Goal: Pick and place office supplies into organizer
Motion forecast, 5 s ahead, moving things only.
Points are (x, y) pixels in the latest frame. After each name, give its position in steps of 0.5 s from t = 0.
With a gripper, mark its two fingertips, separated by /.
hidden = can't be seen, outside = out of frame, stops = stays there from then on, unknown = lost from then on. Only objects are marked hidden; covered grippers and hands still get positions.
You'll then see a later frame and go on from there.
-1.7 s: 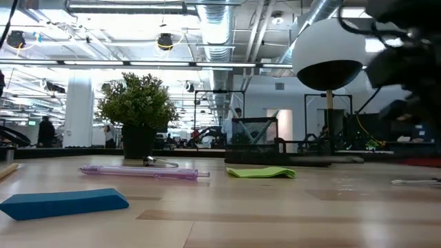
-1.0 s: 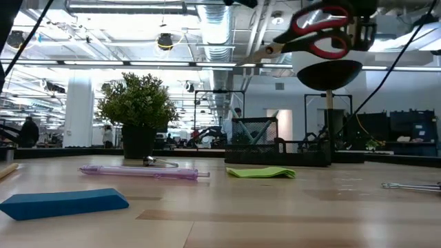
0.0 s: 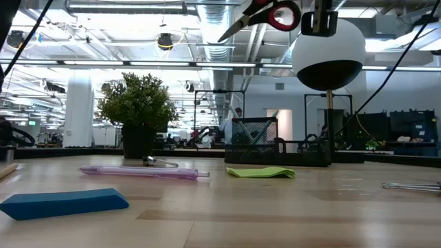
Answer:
red-handled scissors: (264, 13) (255, 11) (246, 9) hidden hidden hidden (263, 15) (261, 48) (258, 81) (263, 91) (267, 88)
robot's left gripper: outside (269, 0)/outside (260, 4)/(259, 3) outside outside outside (265, 10)/(266, 9) (257, 47)/(257, 46) (263, 82)/(263, 81) (263, 89)/(267, 84) (263, 75)/(264, 74)

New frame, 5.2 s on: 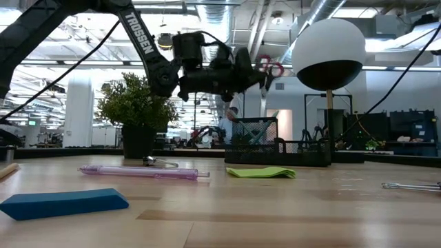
red-handled scissors: (267, 85) (269, 106) (273, 119) stops
black binder clip: (426, 187) (426, 187) (426, 187) (426, 187) (426, 187) (426, 187) (426, 187) (426, 187) (424, 186) (399, 183) (337, 174)
robot's left gripper: (266, 79)/(267, 78) (267, 97)/(270, 95) (271, 76)/(274, 72) outside outside outside outside outside outside outside (247, 7)/outside
robot's right gripper: outside outside outside outside outside outside outside outside outside outside (432, 142)/(429, 143)

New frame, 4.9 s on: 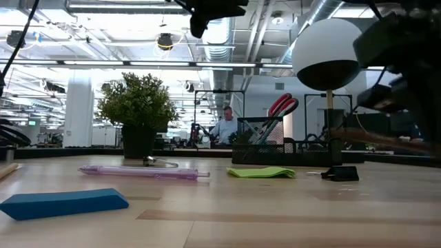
orange-brown pen: (387, 141) (277, 61) (247, 28) (254, 28) (251, 11) (246, 5) (241, 4) (241, 5) (233, 30) (239, 68) (253, 104)
robot's left gripper: (246, 11)/(248, 3) (249, 1)/outside outside outside (242, 0)/outside outside outside outside (237, 9)/(238, 7) (259, 65)/(261, 64) (257, 112)/(260, 111)
robot's right gripper: outside (293, 73)/(293, 74) (250, 38)/(251, 39) (256, 41)/(257, 42) (249, 16)/(250, 18) (246, 14)/(246, 15) (239, 11)/(240, 12) (239, 11)/(241, 14) (244, 4)/(249, 14) outside outside

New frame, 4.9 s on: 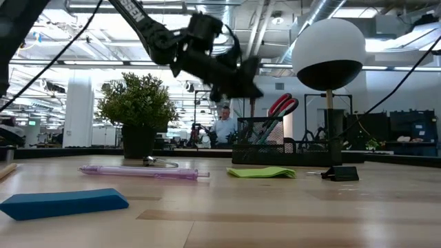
orange-brown pen: (253, 102) (254, 112) (254, 122) (255, 130) (255, 130) (255, 130) hidden hidden hidden hidden (255, 130)
translucent purple pen: (145, 172) (145, 172) (145, 172) (145, 172) (145, 172) (145, 172) (136, 172) (131, 173) (131, 169) (195, 110) (267, 53)
robot's left gripper: (259, 100)/(262, 99) (262, 103)/(266, 101) (264, 39)/(268, 35) outside outside outside outside outside outside outside outside
robot's right gripper: outside outside outside outside (210, 53)/(213, 60) (178, 114)/(183, 119) (151, 172)/(159, 173) (168, 203)/(175, 201) (164, 206)/(167, 205) (187, 123)/(189, 124) (283, 40)/(283, 42)

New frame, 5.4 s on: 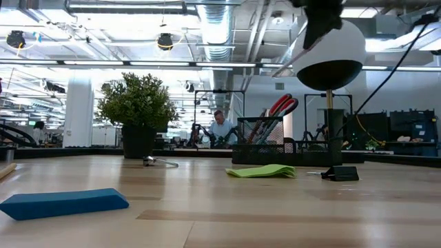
translucent purple pen: (298, 57) (279, 95) (270, 117) (264, 130) stops
robot's left gripper: outside outside outside outside outside outside (26, 57)/outside (34, 174)/outside outside (3, 166)/outside outside
robot's right gripper: (306, 49)/(307, 49) (285, 87)/(285, 87) (276, 103)/(274, 102) (278, 80)/(278, 79) outside outside outside outside outside outside outside

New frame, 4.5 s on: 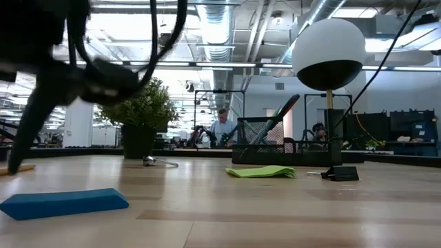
yellow wooden pencil: (12, 169) (12, 169) (12, 169) (12, 169) (12, 169) (12, 169) (12, 169) (12, 169) hidden (123, 141) (249, 74)
robot's left gripper: (3, 166)/outside outside outside outside outside outside outside outside outside (69, 162)/(67, 162) (269, 29)/(269, 29)

